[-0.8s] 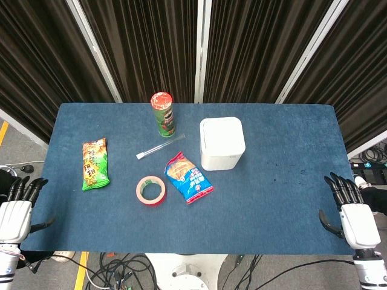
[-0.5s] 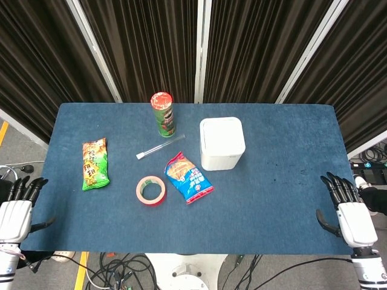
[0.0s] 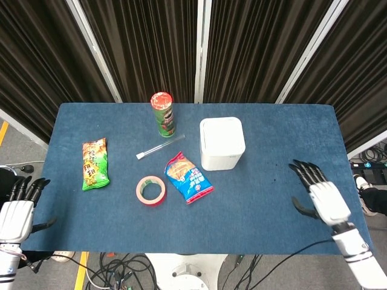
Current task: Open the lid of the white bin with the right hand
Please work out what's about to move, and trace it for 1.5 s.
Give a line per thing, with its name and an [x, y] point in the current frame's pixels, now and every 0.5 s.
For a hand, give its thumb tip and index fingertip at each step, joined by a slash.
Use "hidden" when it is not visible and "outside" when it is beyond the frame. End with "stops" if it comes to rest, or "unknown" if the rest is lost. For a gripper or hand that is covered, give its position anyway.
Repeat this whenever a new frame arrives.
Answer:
white bin lid: [223, 136] [223, 136] [220, 134] [221, 117]
right robot hand: [293, 198]/[289, 165] [238, 169]/[222, 139] [228, 164]/[215, 146] [272, 169]/[265, 138]

